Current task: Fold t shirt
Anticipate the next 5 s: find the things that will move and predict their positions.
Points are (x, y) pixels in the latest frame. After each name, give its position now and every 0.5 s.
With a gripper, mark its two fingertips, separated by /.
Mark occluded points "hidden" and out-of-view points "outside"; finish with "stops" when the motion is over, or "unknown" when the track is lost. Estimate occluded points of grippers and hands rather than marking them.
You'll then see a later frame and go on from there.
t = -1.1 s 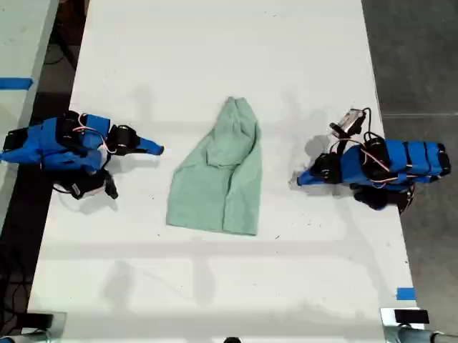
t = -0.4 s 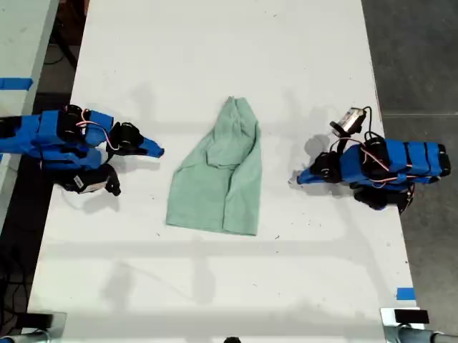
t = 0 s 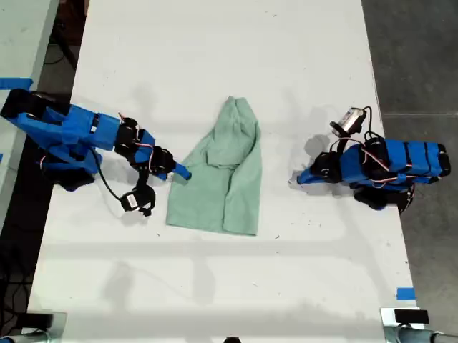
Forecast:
robot's left gripper: (174, 179)/(189, 179) (173, 186)/(178, 186) (181, 184)/(181, 184) (219, 186)/(219, 186) (222, 178)/(223, 178) (182, 143)/(182, 143) (165, 150)/(165, 150) stops

